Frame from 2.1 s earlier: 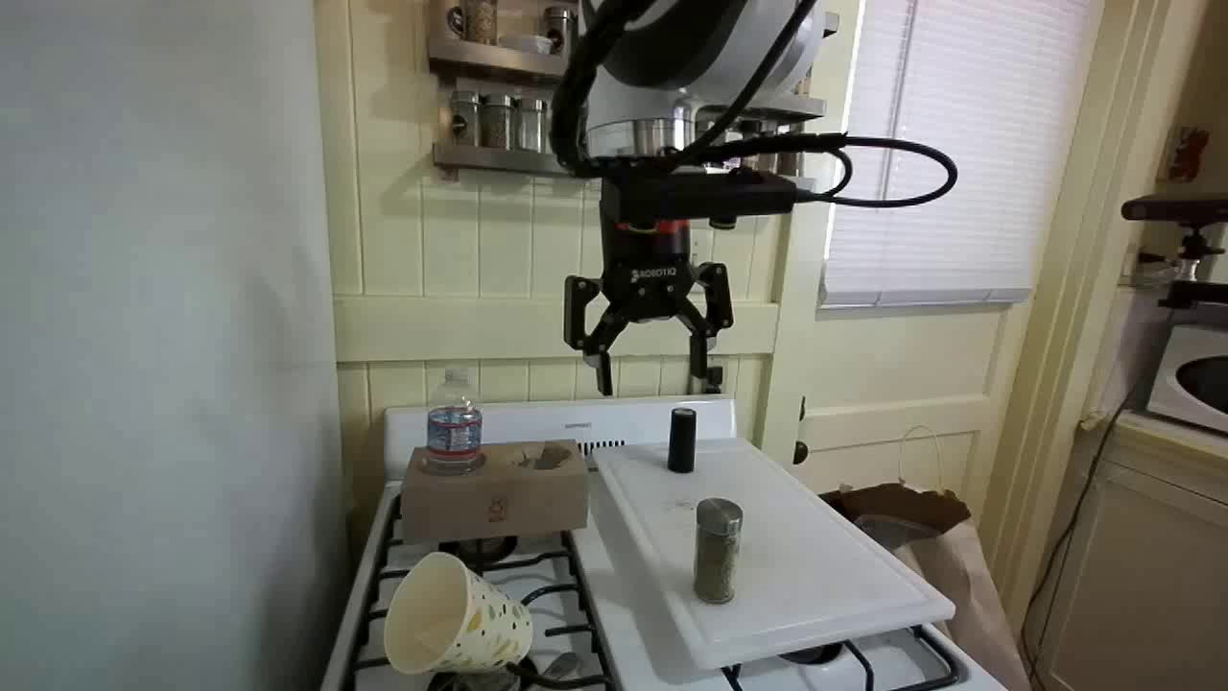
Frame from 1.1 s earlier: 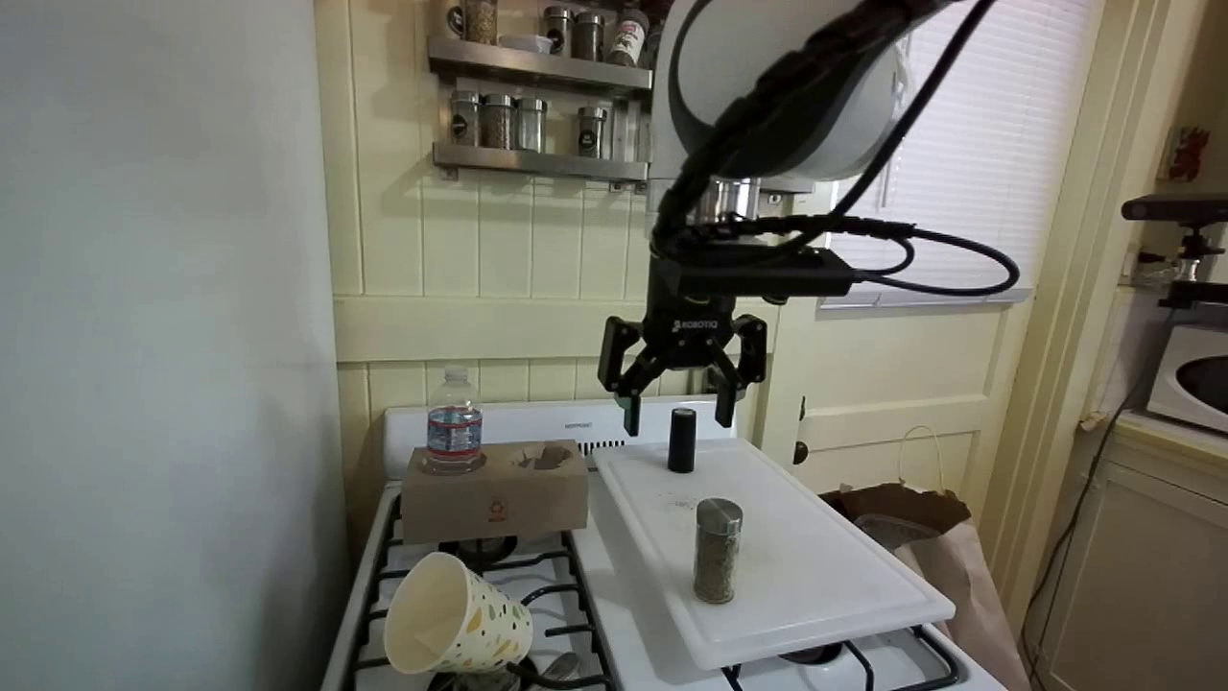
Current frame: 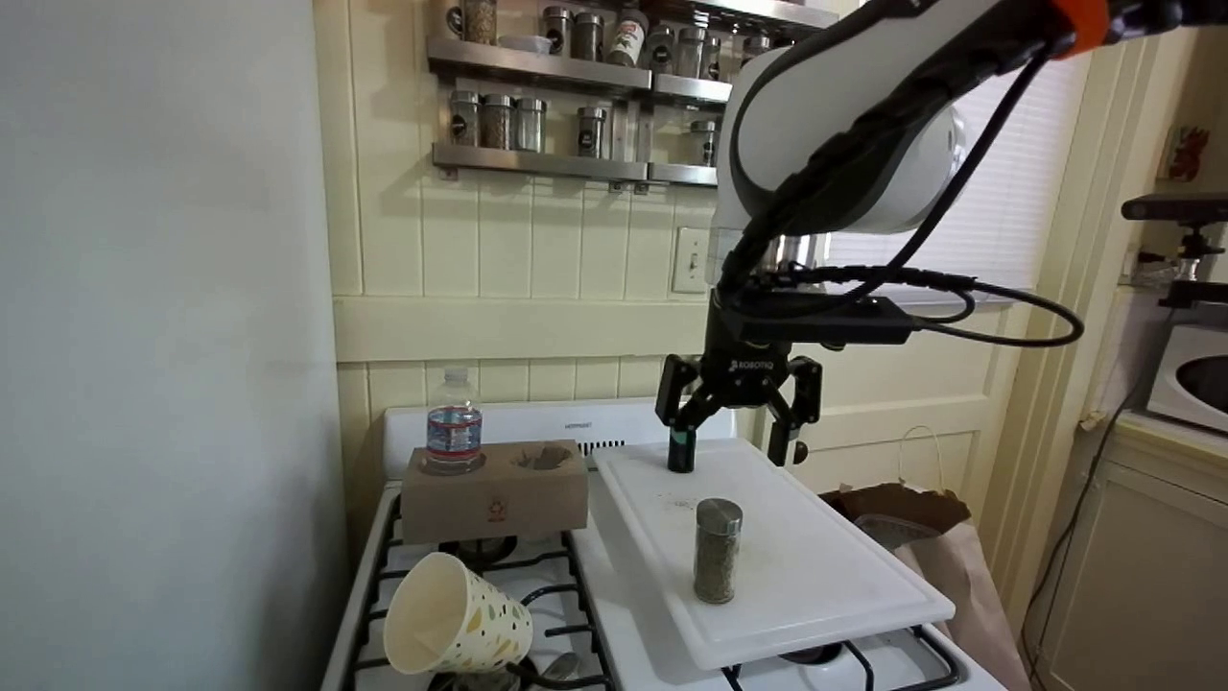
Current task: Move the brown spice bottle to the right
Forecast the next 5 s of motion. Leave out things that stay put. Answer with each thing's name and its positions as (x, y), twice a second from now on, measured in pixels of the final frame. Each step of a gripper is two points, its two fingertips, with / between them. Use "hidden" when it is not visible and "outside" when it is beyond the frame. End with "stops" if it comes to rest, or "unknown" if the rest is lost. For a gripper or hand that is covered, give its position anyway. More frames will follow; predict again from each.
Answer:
brown spice bottle with silver lid: (716, 551) (716, 551) (716, 551) (715, 551) (713, 550) (713, 548) (725, 519) (748, 484) (776, 454) (788, 443) (789, 447)
gripper: (772, 463)/(690, 468) (761, 491)/(688, 497) (747, 506)/(685, 513) (741, 517)/(688, 525) (731, 522)/(688, 529) (730, 520)/(689, 527) (742, 500)/(700, 504) (770, 444)/(730, 440) (802, 426)/(765, 415) (816, 432)/(781, 416) (814, 433)/(780, 417)

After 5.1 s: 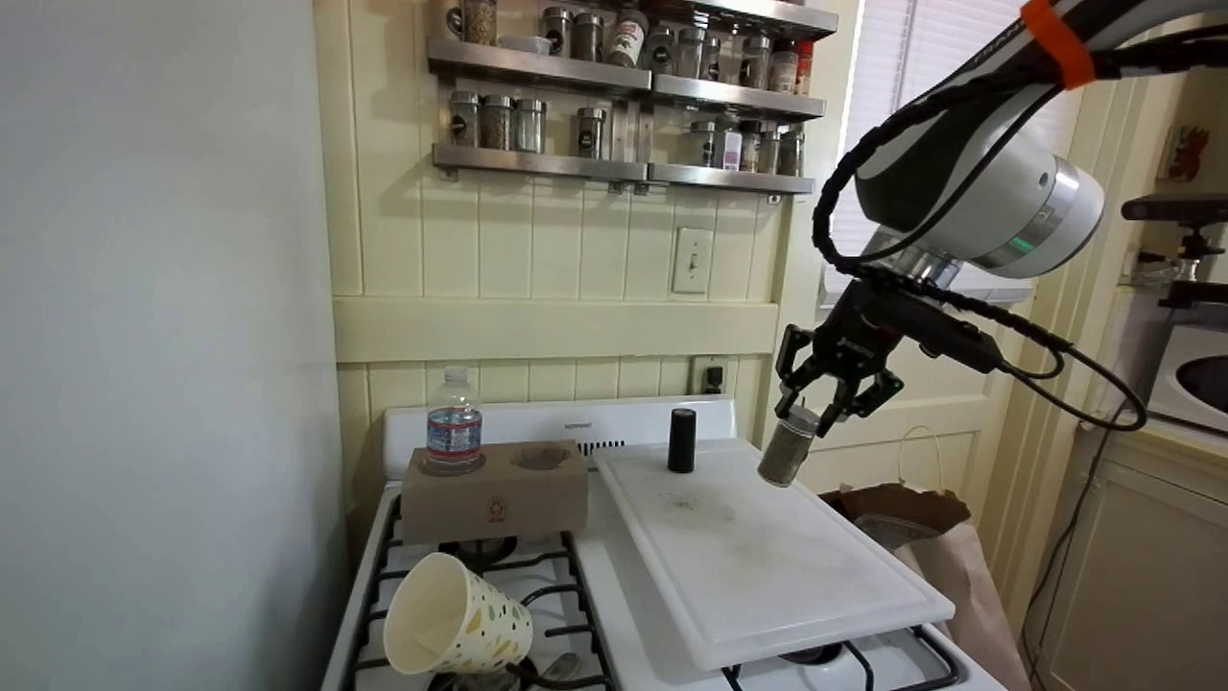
brown spice bottle with silver lid: (789, 447) (781, 454) (769, 470) (764, 475) stops
gripper: (815, 434)/(780, 419) (806, 440)/(772, 426) (790, 454)/(755, 444) (782, 460)/(749, 454) (784, 459)/(737, 453) (779, 458)/(731, 453) (778, 455)/(738, 452) (779, 449)/(743, 446) stops

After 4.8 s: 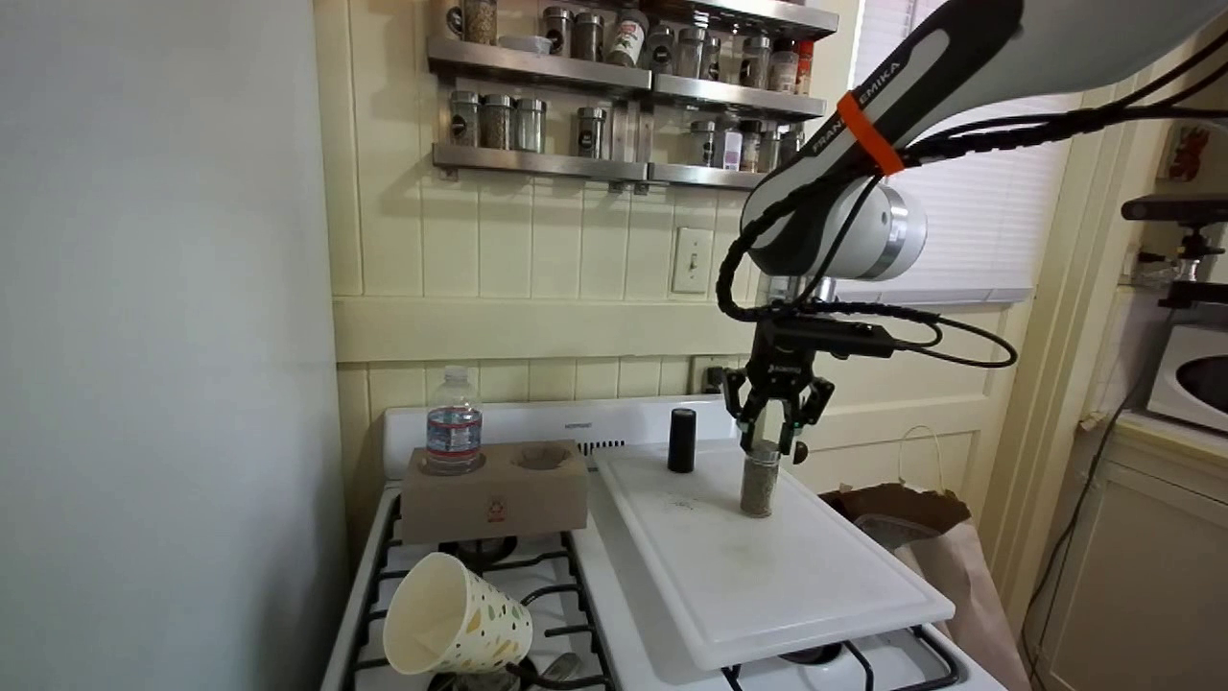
brown spice bottle with silver lid: (760, 478) (760, 477) (756, 461) (753, 464) (751, 467) (760, 478) (774, 490) (805, 507) (838, 509) (817, 496) (785, 468)
gripper: (782, 453)/(748, 451) (782, 451)/(748, 450) (776, 434)/(743, 434) (772, 440)/(738, 438) (774, 438)/(741, 436) (779, 452)/(746, 451) (789, 458)/(757, 461) (825, 477)/(801, 483) (841, 467)/(827, 481) (832, 464)/(818, 478) (796, 437)/(784, 453)

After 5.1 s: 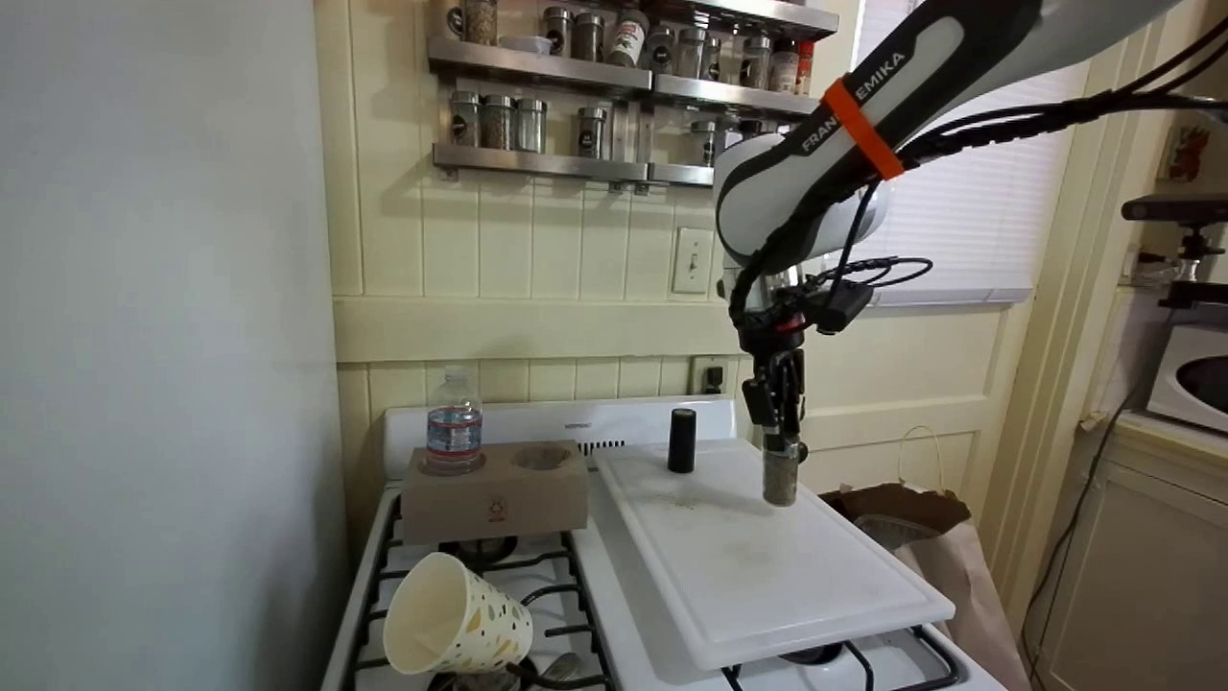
brown spice bottle with silver lid: (781, 464) (741, 466) (746, 466) (751, 472) stops
gripper: (789, 433)/(778, 449) (756, 436)/(743, 448) (762, 436)/(749, 446) (766, 441)/(753, 452) (770, 452)/(757, 463) (767, 450)/(757, 461) (765, 449)/(761, 461) (763, 448)/(765, 461) (758, 446)/(768, 460) (750, 444)/(767, 457) (745, 444)/(768, 456)

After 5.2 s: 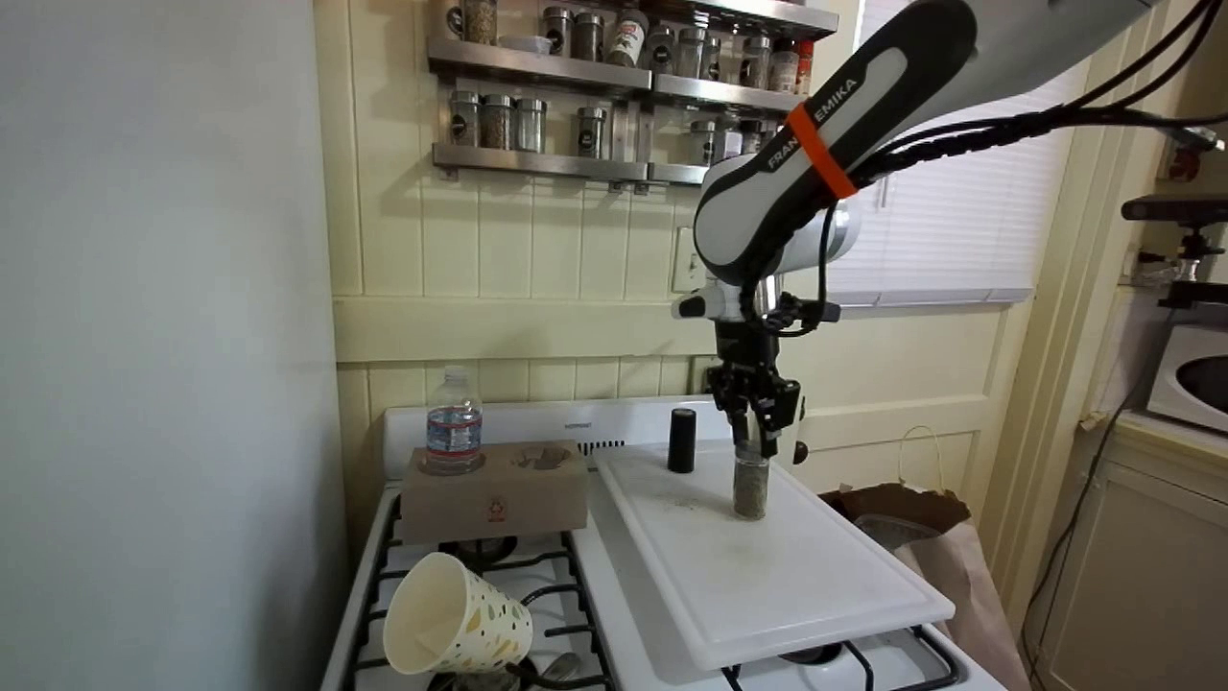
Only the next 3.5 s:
gripper: (743, 445)/(768, 455) (740, 446)/(768, 454) (737, 447)/(774, 457) (731, 446)/(788, 460) (706, 419)/(751, 442) (705, 390)/(724, 420) (745, 374)/(736, 400) (783, 334)/(746, 350)

